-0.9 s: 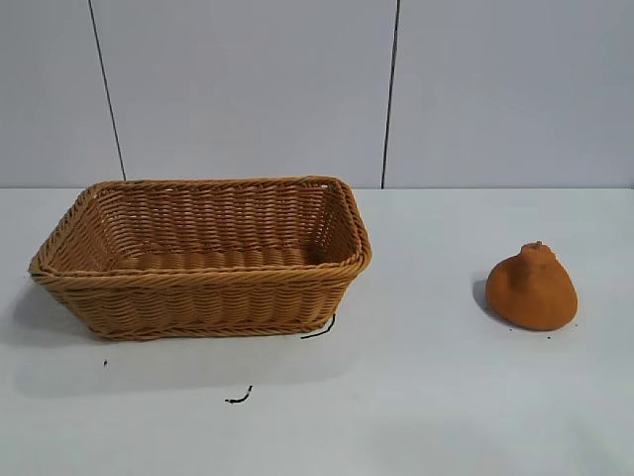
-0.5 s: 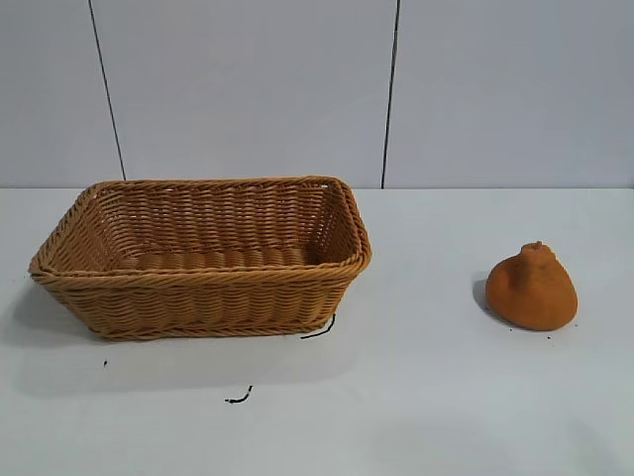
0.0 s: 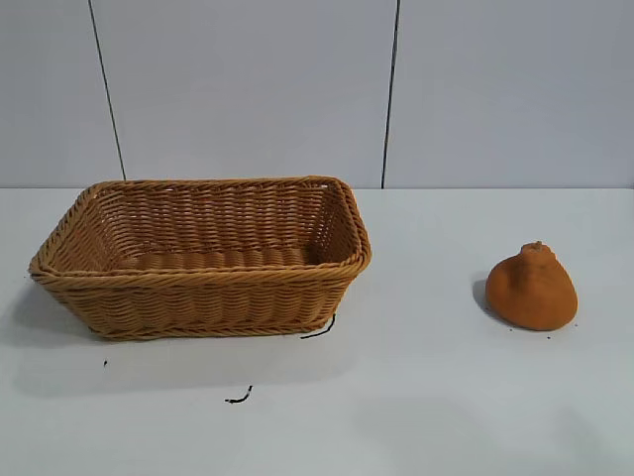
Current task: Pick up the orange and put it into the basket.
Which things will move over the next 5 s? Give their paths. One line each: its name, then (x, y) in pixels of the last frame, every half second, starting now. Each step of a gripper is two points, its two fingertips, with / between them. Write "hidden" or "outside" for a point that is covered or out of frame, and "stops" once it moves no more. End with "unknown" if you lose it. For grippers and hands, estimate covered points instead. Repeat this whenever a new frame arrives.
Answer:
orange fruit with knobbed top: (532, 289) (532, 289) (532, 289) (532, 289) (533, 272) (530, 155) (441, 55) (278, 120) (223, 228) (226, 262) (226, 262)
black robot gripper: outside outside (521, 193)/(614, 198) (505, 259)/(593, 263) (526, 260)/(568, 254) (532, 148)/(557, 136) (445, 46)/(471, 31) (282, 115)/(303, 101) (199, 207)/(253, 194) (223, 161)/(303, 148) (340, 110)/(422, 101)

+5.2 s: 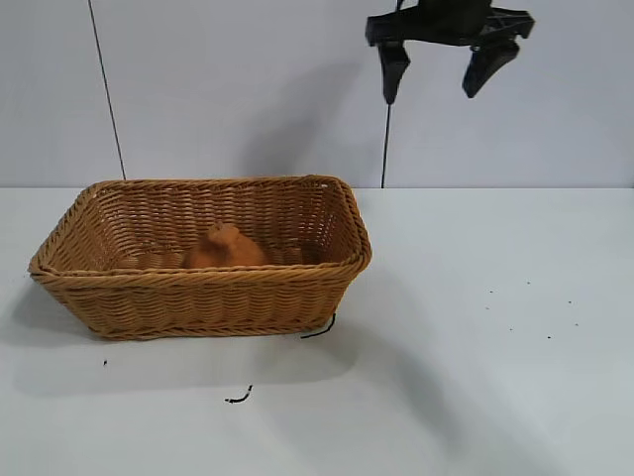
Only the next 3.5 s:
black robot gripper: (389, 103)/(470, 96) (465, 98)/(547, 98) (497, 97)/(580, 102) (524, 139)/(617, 141) outside outside outside outside

